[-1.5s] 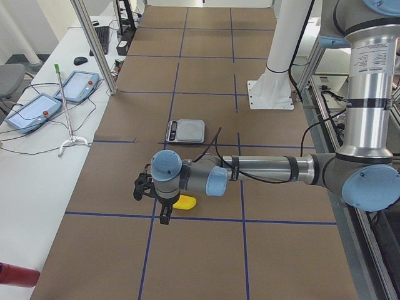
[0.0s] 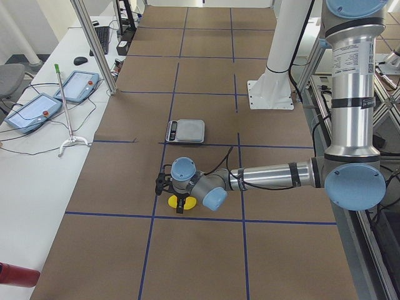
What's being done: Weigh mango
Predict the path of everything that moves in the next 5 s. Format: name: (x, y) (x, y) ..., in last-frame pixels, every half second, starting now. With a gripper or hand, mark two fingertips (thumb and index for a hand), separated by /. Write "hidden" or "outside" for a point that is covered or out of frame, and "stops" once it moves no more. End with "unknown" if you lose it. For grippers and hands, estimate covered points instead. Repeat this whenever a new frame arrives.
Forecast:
yellow mango: (182, 202) (182, 202) (182, 202) (182, 187) (183, 168) (184, 149) (184, 139) (185, 129) (186, 122) (187, 123) (188, 124)
black robot gripper: (179, 212)/(181, 200) (179, 213)/(182, 200) (179, 214)/(182, 200) (179, 197)/(182, 185) (180, 177)/(182, 166) (181, 156)/(182, 147) (182, 146)/(183, 137) (184, 135)/(184, 127) (185, 127)/(185, 120) (185, 129)/(186, 122) (182, 130)/(183, 123)

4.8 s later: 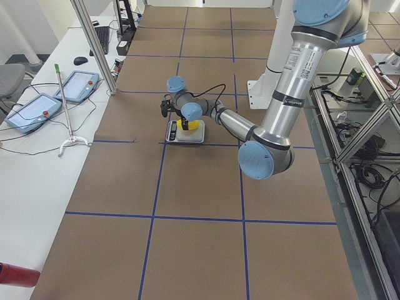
black robot gripper: (186, 130)/(186, 122) (176, 130)/(178, 123) (167, 131)/(169, 124) (161, 151)/(164, 142) (158, 188)/(162, 178) (157, 215)/(162, 203) (160, 217)/(164, 205) (164, 220)/(166, 209) (166, 224)/(168, 212) stops
human hand with wristwatch: outside outside outside outside outside outside outside (83, 17)/(87, 19) (51, 23)/(54, 25) (53, 18)/(56, 21) (55, 23)/(58, 26)

